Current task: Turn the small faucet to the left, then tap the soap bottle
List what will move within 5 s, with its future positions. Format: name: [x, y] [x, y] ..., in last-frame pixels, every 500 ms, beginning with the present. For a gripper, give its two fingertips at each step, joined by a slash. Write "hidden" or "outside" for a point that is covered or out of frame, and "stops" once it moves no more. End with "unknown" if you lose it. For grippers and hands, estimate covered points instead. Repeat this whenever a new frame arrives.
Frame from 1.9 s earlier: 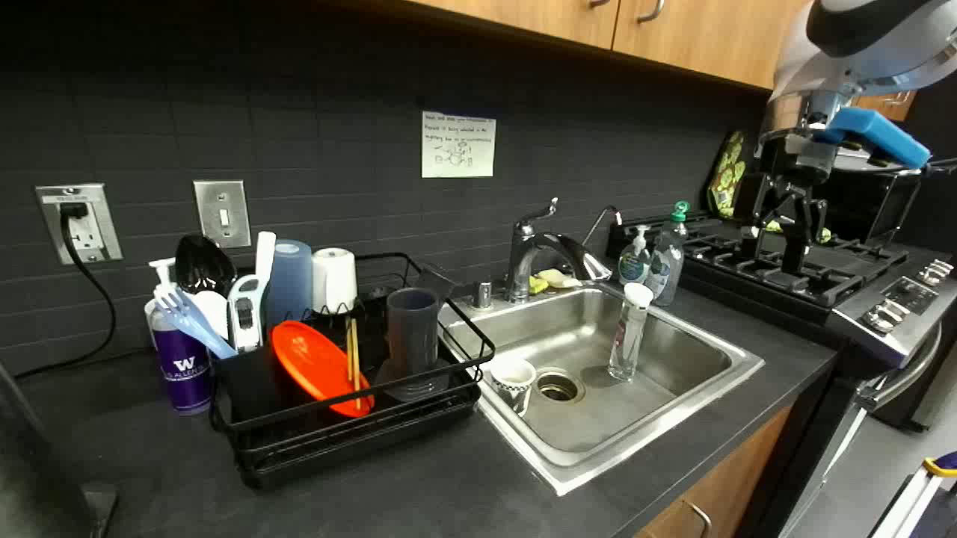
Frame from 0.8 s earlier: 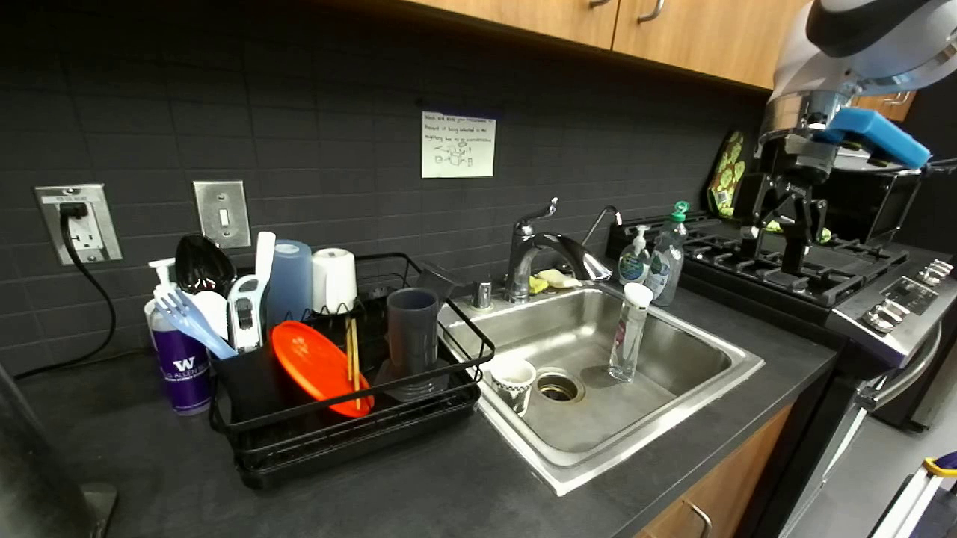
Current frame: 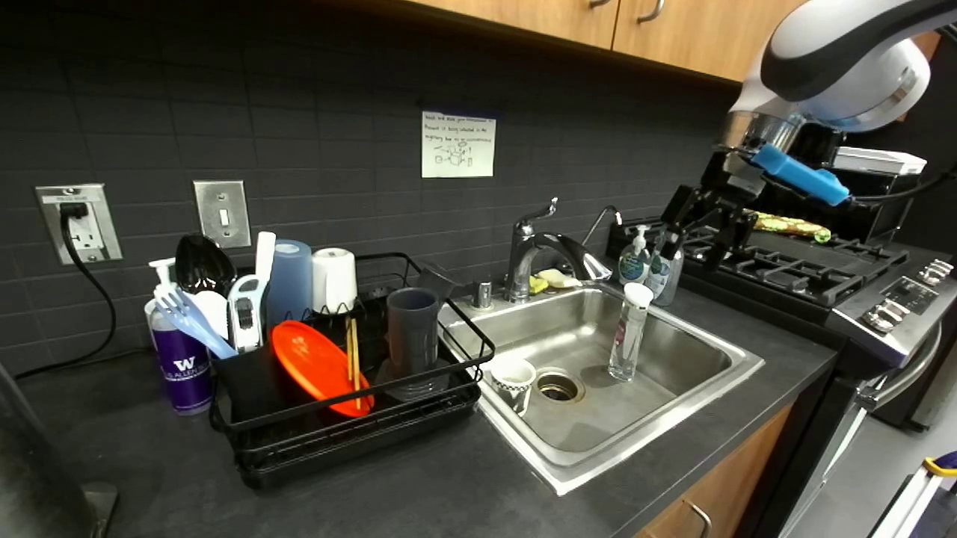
gripper: [705, 273]/[666, 261] [691, 267]/[652, 261] [682, 263]/[642, 258] [675, 268]/[636, 265] [665, 268]/[627, 267] [657, 267]/[620, 266] [657, 268]/[620, 267] [657, 268]/[620, 267] [652, 264]/[616, 263] [633, 273]/[610, 272] [613, 274]/[612, 274]

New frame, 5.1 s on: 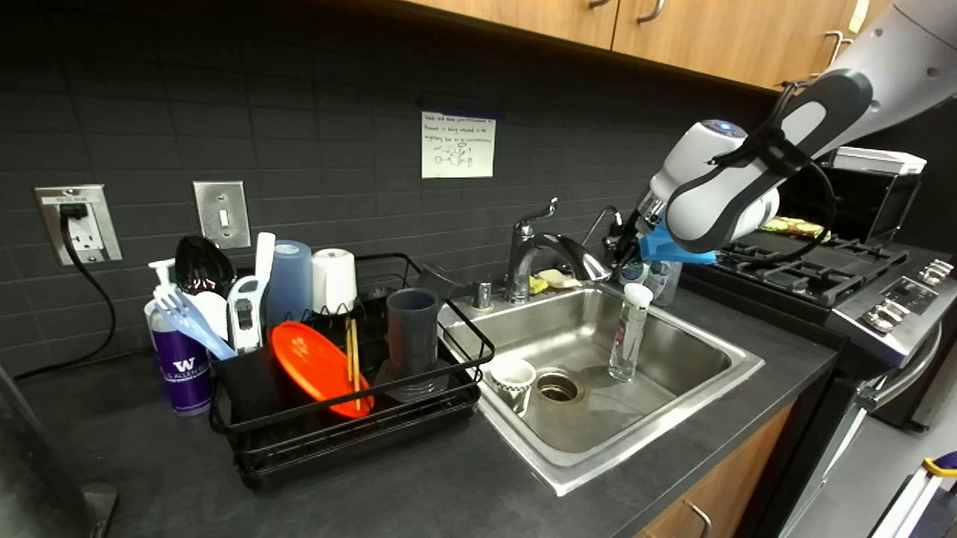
gripper: [611, 273]/[611, 273] [607, 267]/[607, 267] [610, 262]/[610, 262] [616, 268]/[616, 268] [625, 260]/[625, 260] [639, 267]/[639, 267] [640, 263]/[640, 263] [633, 258]/[632, 258] [625, 248]/[625, 248] [623, 240]/[623, 240] [627, 240]/[627, 240]

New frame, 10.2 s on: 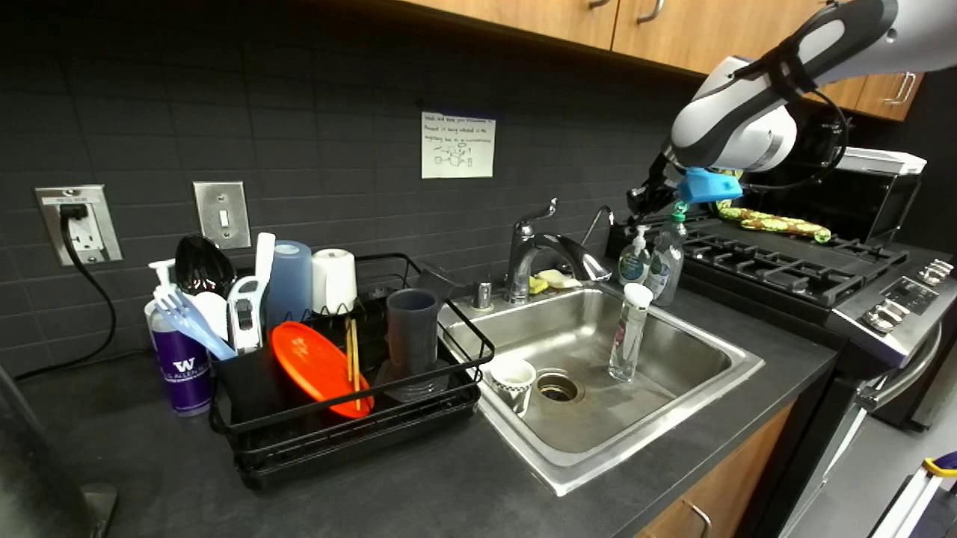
gripper: [631, 225]/[631, 225] [629, 215]/[629, 215] [627, 213]/[627, 213] [627, 207]/[626, 207] [628, 204]/[628, 204] [633, 207]/[633, 207] [641, 215]/[641, 215] [642, 224]/[642, 224] [643, 228]/[642, 228] [641, 228]/[640, 228] [640, 219]/[639, 219]

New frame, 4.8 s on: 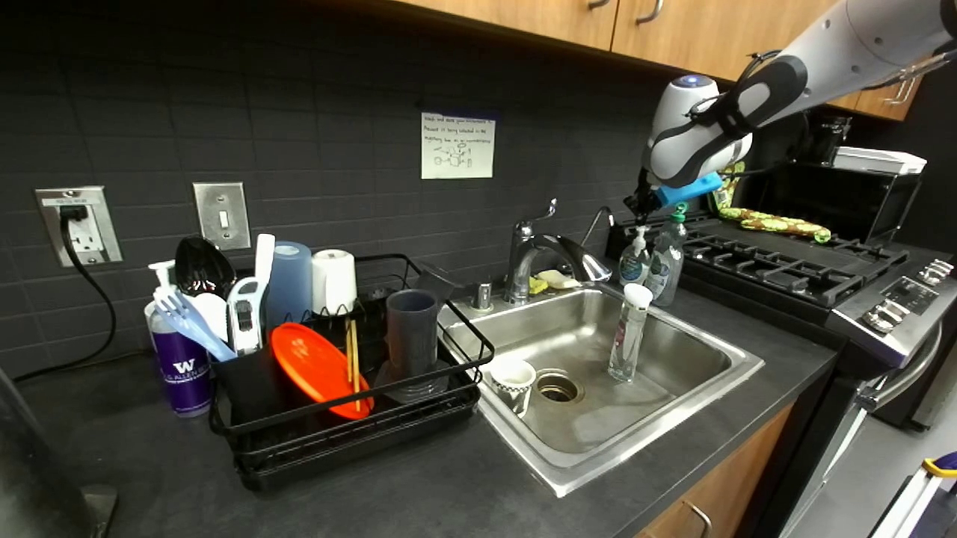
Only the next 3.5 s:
gripper: [640, 223]/[640, 223] [636, 217]/[636, 217] [634, 211]/[634, 211] [649, 214]/[649, 214] [665, 216]/[665, 216] [675, 220]/[675, 220] [690, 221]/[690, 221] [713, 225]/[713, 225]

